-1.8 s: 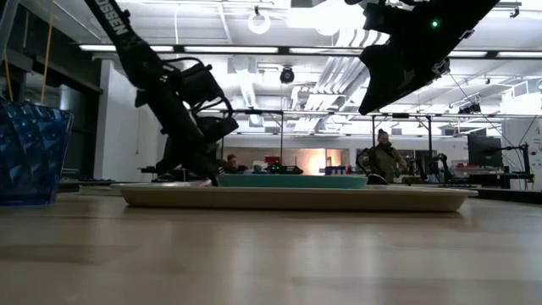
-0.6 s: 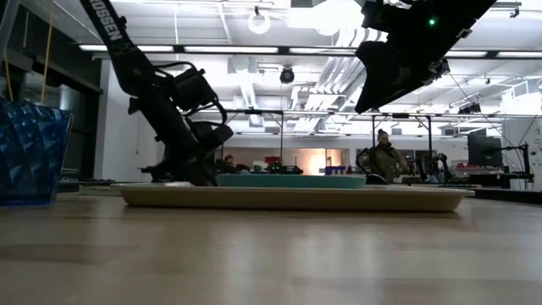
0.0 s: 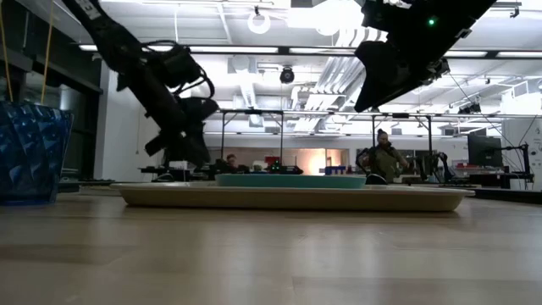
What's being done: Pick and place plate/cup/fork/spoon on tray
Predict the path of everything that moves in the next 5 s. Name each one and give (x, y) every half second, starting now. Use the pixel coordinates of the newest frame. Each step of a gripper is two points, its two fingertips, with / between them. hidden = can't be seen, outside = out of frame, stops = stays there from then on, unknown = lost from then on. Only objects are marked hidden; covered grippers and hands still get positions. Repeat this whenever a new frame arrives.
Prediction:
blue textured cup: (24, 153) (24, 153) (24, 153) (24, 153) (24, 153) (24, 153) (24, 153) (23, 153) (21, 154) (31, 153) (50, 152)
robot's left gripper: (204, 164)/(209, 162) (176, 177)/(176, 177) (175, 198)/(175, 198) (182, 196)/(182, 196) (189, 174)/(189, 174) outside (147, 2)/(147, 2) (103, 86)/(96, 77) (87, 108)/(66, 105) (75, 127)/(46, 129) (61, 143)/(53, 143)
robot's right gripper: (358, 108)/(373, 103) (357, 106)/(372, 102) (357, 106)/(372, 101) (357, 106)/(372, 102) (357, 106)/(372, 102) (357, 106)/(371, 101) (331, 94)/(345, 91) (327, 97)/(340, 95) stops

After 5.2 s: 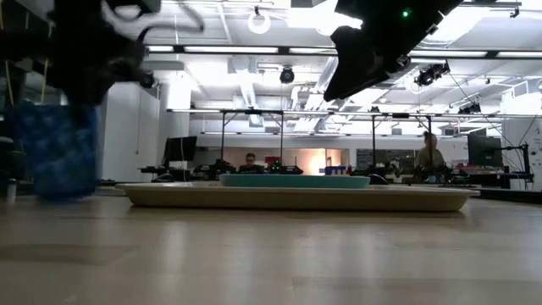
blue textured cup: (58, 152) (183, 127) (309, 102) (349, 144) (338, 154) (335, 158) (333, 160) (339, 161) (352, 164) stops
teal plate: (295, 182) (295, 182) (295, 182) (291, 182) (275, 181) stops
robot's left gripper: (89, 128)/(88, 128) (212, 39)/(212, 39) (300, 82)/(300, 82) (334, 134)/(334, 134) (320, 143)/(320, 143) (316, 149)/(316, 149) (317, 148)/(318, 148) (325, 139)/(332, 138) (332, 131)/(339, 129) (303, 51)/(307, 44) outside
robot's right gripper: (327, 98)/(341, 95) (328, 95)/(341, 91) (348, 26)/(360, 32) (353, 26)/(363, 31) (357, 26)/(367, 32) (357, 26)/(367, 33) (357, 27)/(367, 33) (357, 27)/(367, 33) (357, 27)/(367, 33) (361, 33)/(371, 38) (349, 41)/(361, 44)

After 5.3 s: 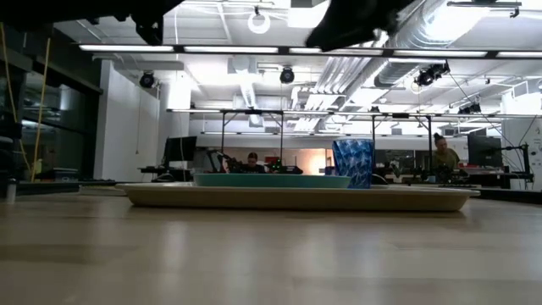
robot's left gripper: outside outside (194, 26)/(189, 13) (192, 31)/(185, 16) (33, 128)/(11, 117) (11, 175)/outside outside outside outside (62, 41)/(62, 41) (189, 49)/(189, 49)
robot's right gripper: (310, 47)/(323, 50) (318, 65)/(325, 78) (307, 12)/(308, 34) (309, 23)/(310, 43) (313, 40)/(314, 59) (314, 44)/(315, 63) (316, 50)/(317, 68) stops

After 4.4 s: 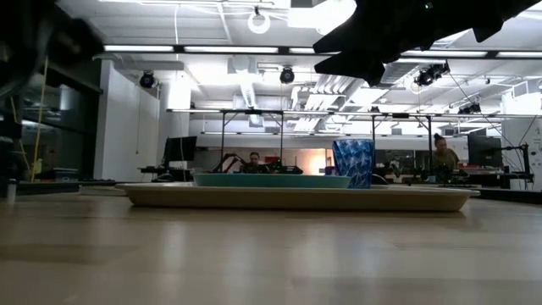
light blue plastic spoon: hidden hidden (180, 137) (182, 154) (184, 172) hidden hidden hidden hidden hidden hidden
robot's left gripper: (25, 66)/(25, 65) (173, 37)/(173, 37) (181, 97)/(181, 97) (195, 126)/(195, 126) (202, 153)/(202, 153) (204, 179)/(204, 179) (211, 179)/(211, 179) (213, 179)/(213, 179) (211, 179)/(214, 179) (217, 162)/(223, 163) (277, 121)/(281, 119)
robot's right gripper: (316, 51)/(317, 69) (316, 50)/(317, 69) (318, 57)/(319, 74) (319, 61)/(321, 79) (319, 65)/(322, 81) (319, 66)/(322, 82) stops

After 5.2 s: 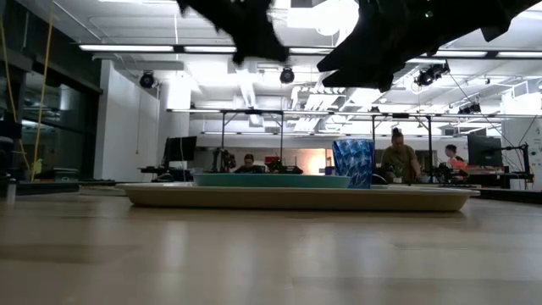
robot's left gripper: (286, 67)/(289, 63) outside outside outside outside (123, 1)/(123, 1) (127, 39)/(127, 39) (124, 31)/(124, 31) (125, 43)/(125, 43) (128, 52)/(128, 52) (135, 61)/(135, 61)
robot's right gripper: (320, 70)/(324, 83) (315, 58)/(320, 73) (306, 3)/(311, 22) outside/(312, 19) (308, 3)/(312, 23) (308, 8)/(312, 27) (308, 11)/(312, 29) (308, 14)/(313, 32) (308, 19)/(313, 36) (311, 19)/(316, 36) (321, 21)/(323, 40)

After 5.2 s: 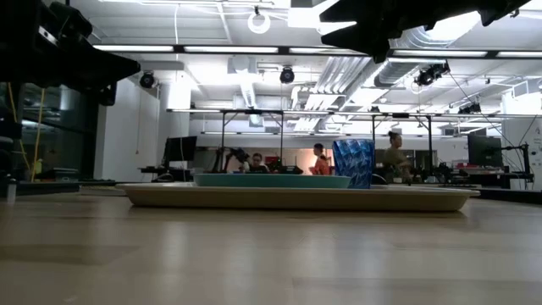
robot's right gripper: (321, 21)/(323, 40) (321, 22)/(323, 41) (358, 25)/(358, 27) (405, 34)/(405, 34) (420, 44)/(420, 44) (424, 49)/(424, 49) (426, 53)/(426, 53) (420, 78)/(420, 78) stops

